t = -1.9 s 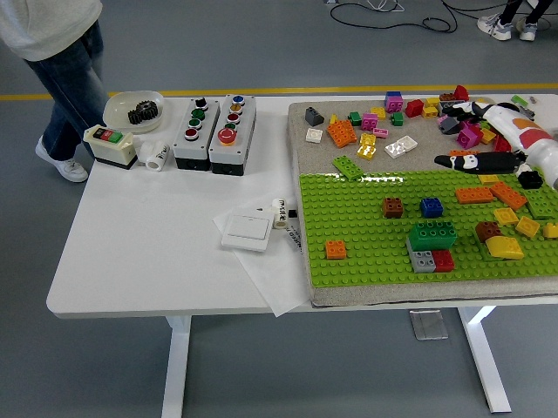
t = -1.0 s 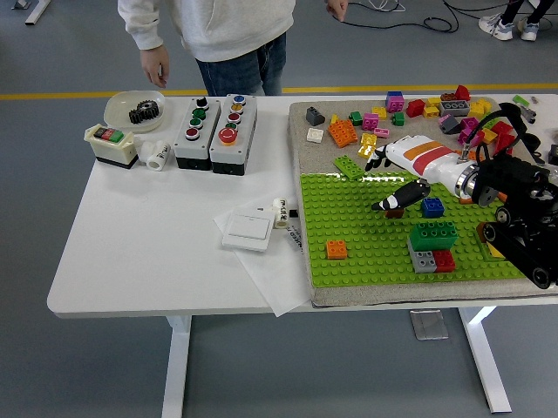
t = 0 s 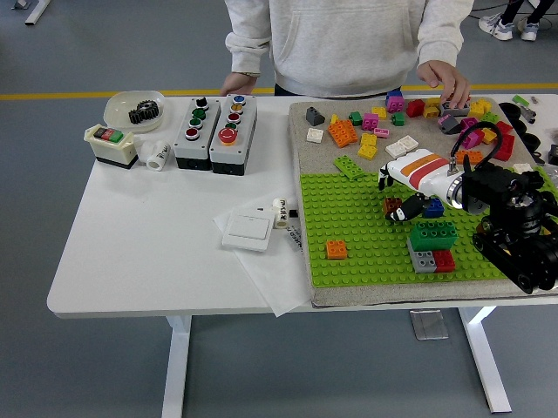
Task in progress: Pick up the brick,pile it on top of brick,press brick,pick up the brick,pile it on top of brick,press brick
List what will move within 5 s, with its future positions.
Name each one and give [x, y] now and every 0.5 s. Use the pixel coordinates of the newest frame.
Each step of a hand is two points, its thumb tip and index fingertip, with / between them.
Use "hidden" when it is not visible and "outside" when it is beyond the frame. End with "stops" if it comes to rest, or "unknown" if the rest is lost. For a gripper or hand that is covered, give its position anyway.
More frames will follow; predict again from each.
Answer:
brown square brick: [392, 207] [392, 207] [393, 206] [392, 206] [390, 199] [393, 178] [414, 176] [439, 201] [450, 208] [446, 221] [442, 223]
white robot hand: [385, 217]/[381, 189] [388, 215]/[389, 193] [389, 215]/[393, 197] [388, 215]/[392, 197] [386, 210]/[390, 191] [390, 191]/[394, 169] [412, 189]/[413, 166] [437, 214]/[437, 190] [447, 222]/[449, 198] [445, 235]/[444, 210] [440, 236]/[439, 212]
human hand on the right: [433, 85]/[444, 102] [409, 138]/[431, 159] [404, 144]/[428, 165] [403, 144]/[427, 167] stops

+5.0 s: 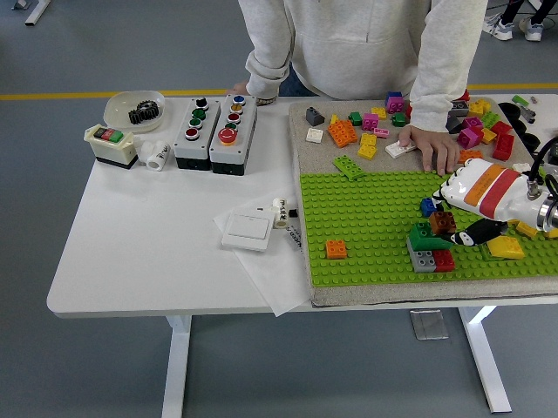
white robot hand: [440, 236]/[439, 212] [445, 237]/[444, 213] [448, 238]/[447, 213] [449, 239]/[449, 214] [449, 239]/[448, 214] [448, 239]/[447, 213] [448, 239]/[446, 213] [450, 239]/[445, 212] [453, 247]/[438, 210] [451, 250]/[427, 201] [448, 235]/[433, 176]

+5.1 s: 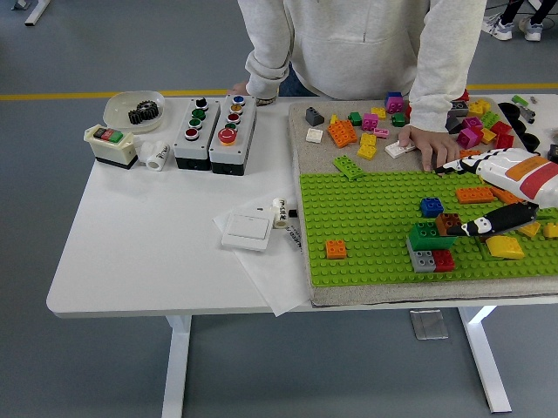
white robot hand: [447, 231]/[435, 171] [447, 243]/[441, 204] [448, 255]/[443, 222] [449, 259]/[445, 228] [451, 263]/[446, 231] [451, 265]/[446, 234] [450, 267]/[445, 236] [450, 269]/[445, 237] [450, 270]/[445, 237] [450, 255]/[445, 222] [444, 205]/[443, 171]
human hand on the left: [235, 95]/[228, 98] [235, 95]/[228, 98] [235, 95]/[228, 98] [235, 95]/[228, 98] [235, 95]/[228, 98] [235, 95]/[228, 98] [235, 95]/[228, 98] [235, 95]/[228, 98] [289, 105]/[281, 117] [325, 146]/[306, 169] [324, 147]/[311, 172]

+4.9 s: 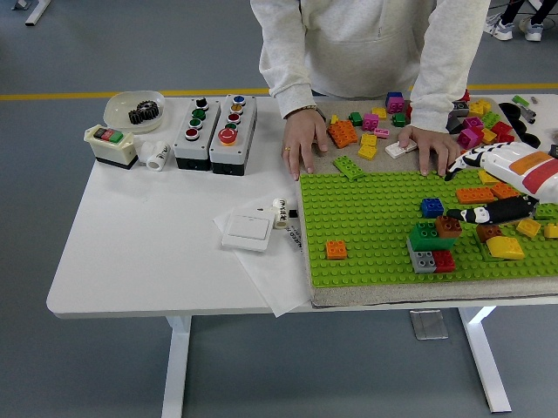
white robot hand: [446, 212]/[446, 179] [432, 174]/[431, 137] [427, 194]/[414, 155] [435, 201]/[416, 166] [440, 212]/[415, 181] [443, 215]/[422, 190] [441, 215]/[426, 192] [436, 216]/[424, 192] [436, 218]/[426, 197] stops
human hand on the left: [324, 150]/[310, 172] [322, 138]/[312, 172] [322, 141]/[316, 169] [341, 142]/[338, 159] [402, 191]/[405, 205] [332, 115]/[337, 127] [246, 65]/[250, 74] [215, 67]/[219, 79] [212, 86]/[220, 94] [210, 95]/[220, 100] [208, 94]/[218, 101]

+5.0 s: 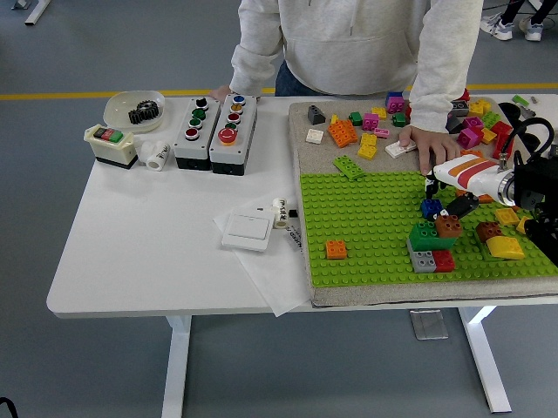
blue square brick: [431, 209] [431, 209] [430, 208] [431, 207] [431, 203] [432, 184] [412, 184] [413, 206] [416, 215] [424, 217] [426, 221]
white robot hand: [434, 218]/[429, 199] [435, 216]/[432, 199] [433, 215]/[431, 199] [430, 214]/[431, 198] [428, 210]/[432, 193] [431, 191]/[434, 175] [407, 192]/[409, 173] [411, 215]/[409, 195] [414, 224]/[413, 204] [420, 226]/[420, 206] [423, 230]/[423, 210]

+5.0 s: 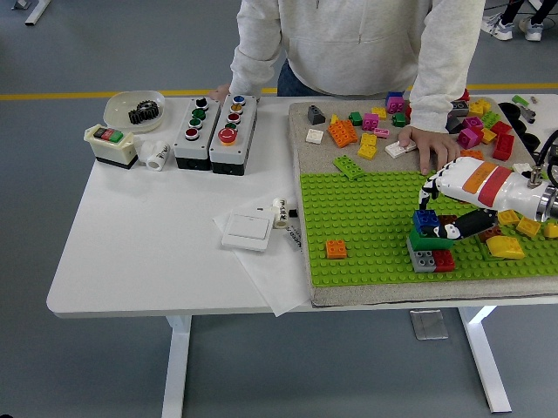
white robot hand: [423, 230]/[423, 210] [425, 234]/[425, 214] [426, 235]/[427, 215] [426, 236]/[428, 216] [427, 236]/[429, 215] [429, 236]/[430, 215] [430, 235]/[431, 214] [433, 237]/[432, 216] [436, 238]/[428, 215] [438, 239]/[422, 209] [437, 242]/[411, 188]

